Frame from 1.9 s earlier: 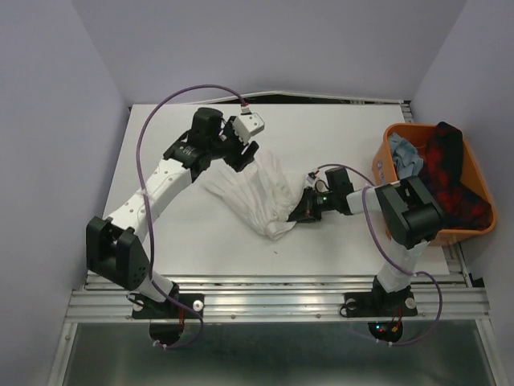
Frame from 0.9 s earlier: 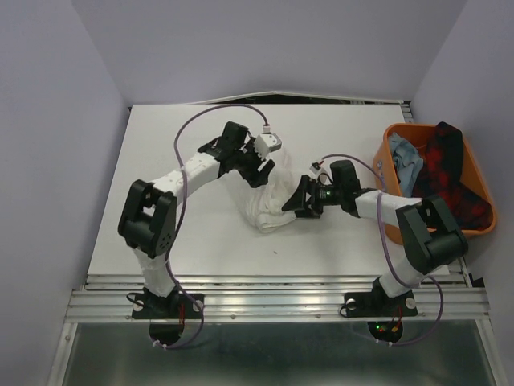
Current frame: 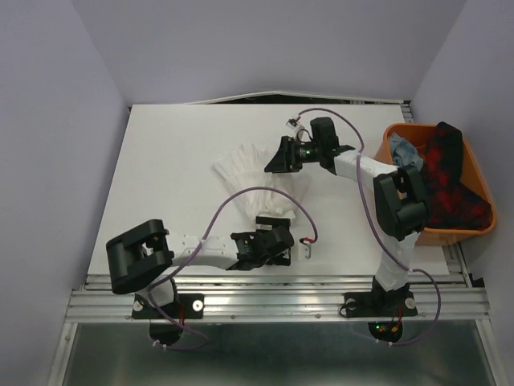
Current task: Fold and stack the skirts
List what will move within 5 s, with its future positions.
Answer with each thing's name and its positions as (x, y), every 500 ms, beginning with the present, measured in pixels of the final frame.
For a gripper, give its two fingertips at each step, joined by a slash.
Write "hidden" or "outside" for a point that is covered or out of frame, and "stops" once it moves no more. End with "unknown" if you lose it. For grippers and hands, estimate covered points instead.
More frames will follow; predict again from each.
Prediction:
white skirt: (262, 183) (261, 185) (262, 191) (263, 200) (265, 208) (267, 213) (270, 211) (280, 221) stops
robot's left gripper: (269, 219)/(269, 244) (271, 223)/(271, 226) (274, 222)/(274, 222) (274, 230)/(274, 230) (275, 223)/(275, 223) (276, 226)/(276, 226) (278, 233)/(278, 233) (272, 214)/(272, 214) (266, 201)/(266, 201) stops
robot's right gripper: (265, 169)/(272, 170) (265, 194)/(268, 194) (266, 204)/(270, 203) (248, 176)/(252, 173) (249, 217)/(251, 217) (241, 208)/(246, 206) (234, 179)/(239, 175) (250, 214)/(252, 213) (252, 218)/(254, 218) (246, 184)/(254, 184) (261, 182)/(262, 182)

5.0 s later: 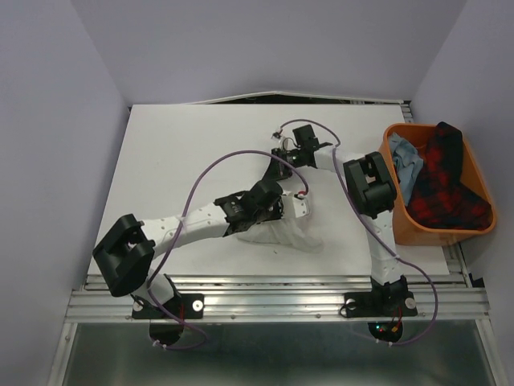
white skirt: (280, 222) (281, 219) (280, 217) (278, 216) (276, 215) (275, 214) (273, 211) (271, 204) (271, 200) (260, 201) (215, 203)
robot's left gripper: (270, 203)/(270, 203) (269, 196)/(269, 196) (273, 197)/(274, 203) (274, 190)/(275, 209) (260, 161)/(270, 182) (266, 175)/(268, 179) (270, 198)/(270, 198) (260, 177)/(267, 179) (252, 143)/(272, 151) (266, 195)/(285, 199) (218, 176)/(240, 180)
robot's right gripper: (261, 182)/(262, 182) (262, 197)/(262, 197) (261, 197)/(261, 197) (266, 161)/(273, 164) (286, 134)/(293, 135) (287, 177)/(289, 177) (283, 196)/(285, 196) (280, 204)/(285, 205) (284, 162)/(295, 159) (316, 152)/(332, 156) (324, 151)/(340, 154)

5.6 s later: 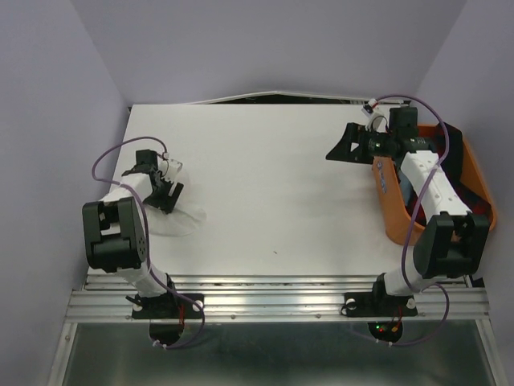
red plaid skirt: (447, 187) (447, 187) (447, 187) (447, 187) (447, 187) (447, 187) (457, 178) (439, 105) (355, 122) (304, 179) (296, 209)
robot's left gripper: (148, 203)/(169, 212) (144, 197)/(163, 214) (123, 118)/(153, 135) (197, 130)/(221, 146) (219, 142)/(241, 158) (214, 142)/(237, 159) (213, 142)/(236, 160) (203, 126)/(229, 138) (187, 116)/(214, 124) (190, 128)/(213, 139) (224, 161)/(238, 174)
robot's right gripper: (327, 156)/(343, 158) (332, 158)/(349, 157) (340, 150)/(361, 148) (387, 134)/(417, 131) (436, 172)/(468, 169) (438, 193)/(449, 191) (469, 137)/(469, 137) (508, 17)/(508, 17) (377, 3)/(377, 3) (271, 172)/(271, 172) (301, 229)/(301, 229)

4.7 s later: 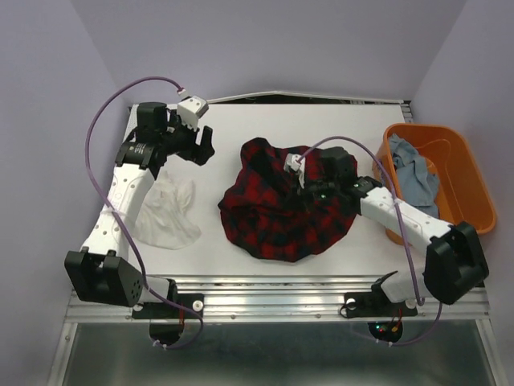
red plaid skirt: (288, 203) (302, 213) (309, 216) (306, 210) (274, 162) (267, 162) (275, 181) (274, 181) (271, 182) (263, 180) (259, 177)
robot's left gripper: (195, 140)/(214, 152) (237, 155)/(251, 170) (249, 149)/(261, 163) (258, 160)/(258, 160) (209, 80)/(209, 80) (207, 171)/(207, 171) (214, 190)/(214, 190) (217, 192)/(217, 192) (211, 182)/(220, 192) (193, 190)/(196, 213) (211, 187)/(208, 212)
robot's right gripper: (281, 207)/(281, 207) (304, 233)/(304, 233) (314, 242)/(314, 242) (322, 232)/(322, 232) (335, 151)/(335, 151) (343, 199)/(342, 178) (330, 232)/(334, 211) (312, 228)/(314, 203) (296, 221)/(296, 221) (300, 209)/(300, 209) (300, 192)/(300, 192)

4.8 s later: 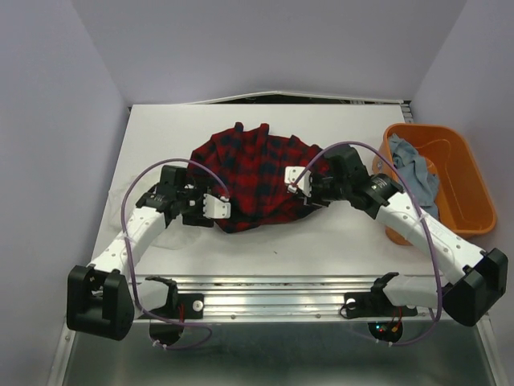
red plaid skirt: (259, 178) (261, 174) (267, 164) (271, 157) (266, 157) (302, 156) (288, 159) (259, 163) (278, 155) (271, 173) (270, 167)
robot's left gripper: (205, 187)/(204, 213) (213, 202)/(212, 209) (196, 138)/(196, 138) (194, 117)/(194, 117) (215, 102)/(215, 102) (241, 125)/(241, 125) (233, 122)/(233, 122) (230, 117)/(230, 117) (220, 110)/(220, 110) (236, 135)/(236, 135) (216, 113)/(216, 113)
robot's right gripper: (299, 195)/(299, 195) (301, 182)/(301, 182) (338, 129)/(338, 129) (346, 98)/(346, 98) (321, 103)/(321, 103) (366, 73)/(366, 73) (329, 99)/(329, 99) (288, 128)/(288, 128) (331, 106)/(331, 106) (313, 129)/(313, 129) (305, 143)/(305, 143)

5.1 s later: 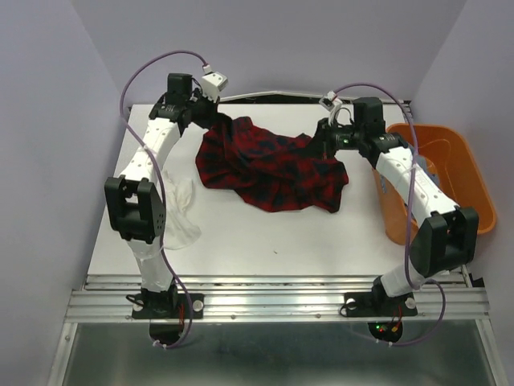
red plaid skirt: (270, 166) (265, 136) (263, 98) (269, 114) (274, 156) (276, 167) (276, 167) (268, 166) (255, 164) (251, 163) (251, 162)
robot's left gripper: (217, 118)/(217, 118) (203, 87)/(203, 87) (204, 50)/(204, 50) (210, 126)/(210, 126) (213, 180)/(213, 180) (215, 160)/(220, 177) (245, 170)/(250, 177) (241, 181)/(244, 183) (220, 163)/(227, 168) (257, 164)/(265, 172) (255, 178)/(263, 185)
robot's right gripper: (300, 152)/(300, 152) (333, 82)/(333, 82) (332, 38)/(332, 38) (321, 138)/(321, 138) (323, 196)/(323, 192) (326, 180)/(334, 157) (335, 132)/(343, 129) (338, 143)/(349, 139) (341, 164)/(350, 161) (330, 180)/(338, 181) (328, 173)/(335, 175)

